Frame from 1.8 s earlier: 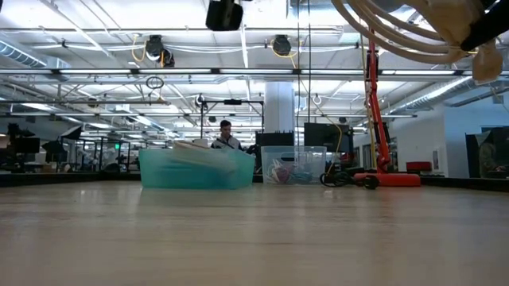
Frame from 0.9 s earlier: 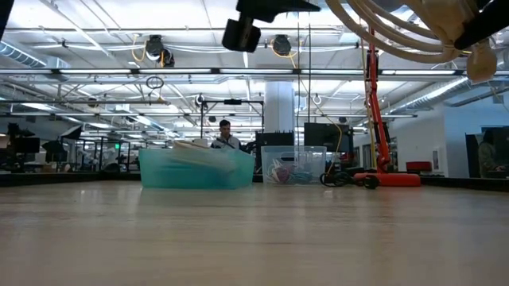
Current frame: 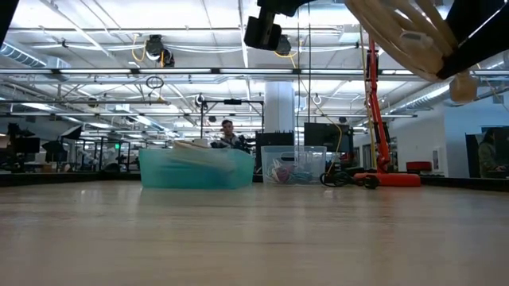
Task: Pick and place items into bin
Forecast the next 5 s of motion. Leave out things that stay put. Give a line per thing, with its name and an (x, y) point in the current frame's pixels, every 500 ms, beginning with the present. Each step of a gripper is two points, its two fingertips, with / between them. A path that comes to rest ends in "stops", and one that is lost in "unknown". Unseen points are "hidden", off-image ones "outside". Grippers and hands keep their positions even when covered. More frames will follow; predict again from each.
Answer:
coiled white cable: (409, 38) (400, 40) (391, 41) (381, 39) (373, 36) (348, 27) (273, 53) (227, 79) (225, 105) (224, 131) (217, 133)
robot's left gripper: outside (336, 4)/outside (335, 12)/outside (329, 30)/(339, 9) (347, 40)/(348, 37) (315, 17)/(315, 16) (239, 15)/(239, 15) (220, 75)/(220, 74) (230, 123)/(230, 123) (216, 123)/(216, 123) (206, 127)/(207, 127)
robot's right gripper: (428, 59)/(421, 55) (422, 59)/(415, 55) (412, 63)/(406, 59) (409, 63)/(403, 59) (406, 64)/(399, 60) (407, 21)/(390, 9) outside outside outside outside outside

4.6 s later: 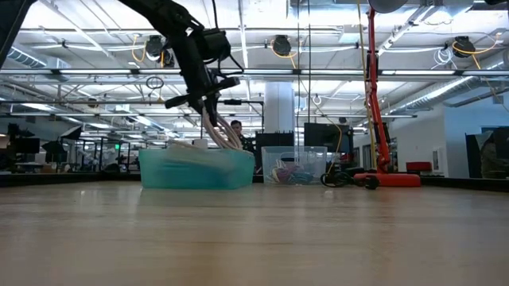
coiled white cable: (222, 132) (216, 133) (213, 132) (207, 137) (200, 143) (193, 149) (193, 149) (193, 149) (195, 149) (203, 150) (207, 150)
teal plastic bin: (196, 168) (188, 168) (182, 168) (182, 168) (182, 168) (182, 168) (182, 168) (182, 168) (183, 168) (195, 168) (199, 168)
robot's left gripper: (212, 125)/(212, 124) (204, 128)/(205, 127) (202, 123)/(203, 123) (177, 143)/(183, 143) (177, 137)/(194, 137) (176, 99)/(193, 97) (110, 84)/(110, 83) (127, 157)/(127, 157) (173, 159)/(173, 159) (200, 172)/(200, 172) (219, 158)/(219, 158)
robot's right gripper: outside outside outside outside outside outside outside outside/(428, 14) (481, 0)/(424, 17) stops

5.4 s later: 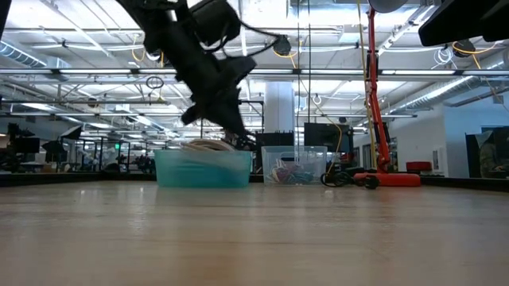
robot's left gripper: (242, 136)/(242, 136) (273, 108)/(273, 108) (291, 156)/(291, 156) (306, 144)/(306, 144) (310, 138)/(310, 138) (309, 159)/(309, 159) (311, 156)/(311, 156) (316, 152)/(316, 152) (296, 121)/(296, 121) (176, 182)/(176, 182) (177, 170)/(177, 170)
robot's right gripper: (479, 1)/(423, 17) (448, 18)/(403, 31) (455, 13)/(405, 29) (465, 8)/(411, 27) (458, 12)/(407, 29) (456, 11)/(405, 28) (433, 24)/(390, 37) (428, 25)/(386, 38) (441, 25)/(394, 41) (485, 4)/(421, 31) (481, 2)/(418, 28)

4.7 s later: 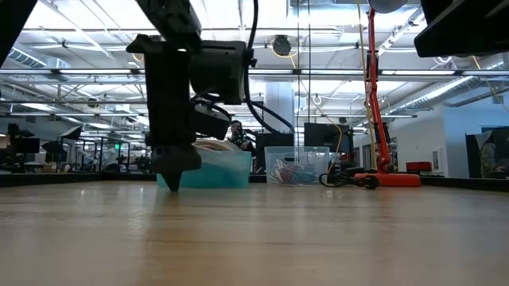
robot's left gripper: (163, 189)/(163, 189) (187, 169)/(187, 169) (189, 168)/(189, 168) (192, 167)/(192, 167) (194, 170)/(194, 170) (185, 67)/(185, 67) outside (135, 51)/(135, 51) (143, 27)/(143, 27) (138, 32)/(138, 32) (137, 33)/(137, 33)
robot's right gripper: outside/(420, 27) (481, 3)/(418, 28) (481, 3)/(418, 28) (481, 3)/(418, 28) (481, 2)/(418, 28) outside/(401, 21) outside (410, 17)/(410, 17) (422, 79)/(422, 79) (401, 87)/(401, 87) (394, 93)/(394, 93)

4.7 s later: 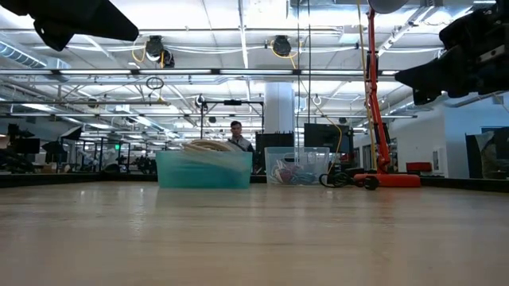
robot's left gripper: (137, 32)/(137, 32) (137, 33)/(137, 33) (126, 110)/(126, 110) (135, 80)/(135, 80) (163, 93)/(163, 93) (155, 86)/(155, 86) (138, 73)/(138, 73) (121, 58)/(121, 58) stops

